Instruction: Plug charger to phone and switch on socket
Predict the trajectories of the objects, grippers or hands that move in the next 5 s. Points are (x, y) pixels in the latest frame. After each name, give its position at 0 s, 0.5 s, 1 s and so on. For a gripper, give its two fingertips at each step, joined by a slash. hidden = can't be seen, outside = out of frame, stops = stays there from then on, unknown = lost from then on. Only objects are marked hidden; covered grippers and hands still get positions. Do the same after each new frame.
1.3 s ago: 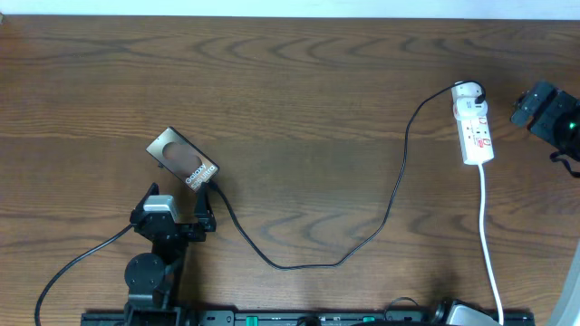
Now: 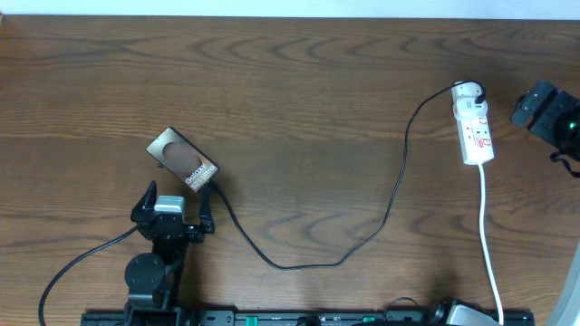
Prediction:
robot's right gripper: (521, 100)/(573, 129) (521, 100)/(573, 129) (502, 95)/(548, 119) (474, 138)/(517, 156) (472, 162)/(511, 174) (463, 173)/(503, 181) (448, 181)/(489, 192) (419, 186)/(468, 183) stops

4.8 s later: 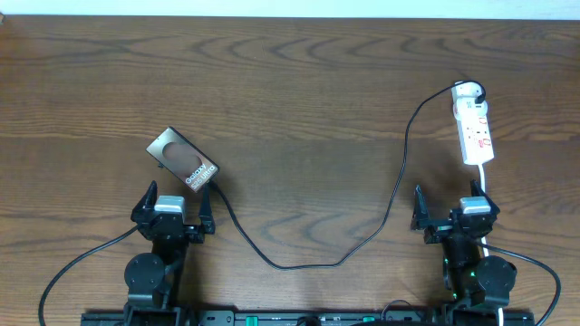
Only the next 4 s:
robot's right gripper: (419, 187)/(470, 182) (425, 185)/(476, 185) (435, 183)/(485, 189) (431, 183)/(481, 188) stops

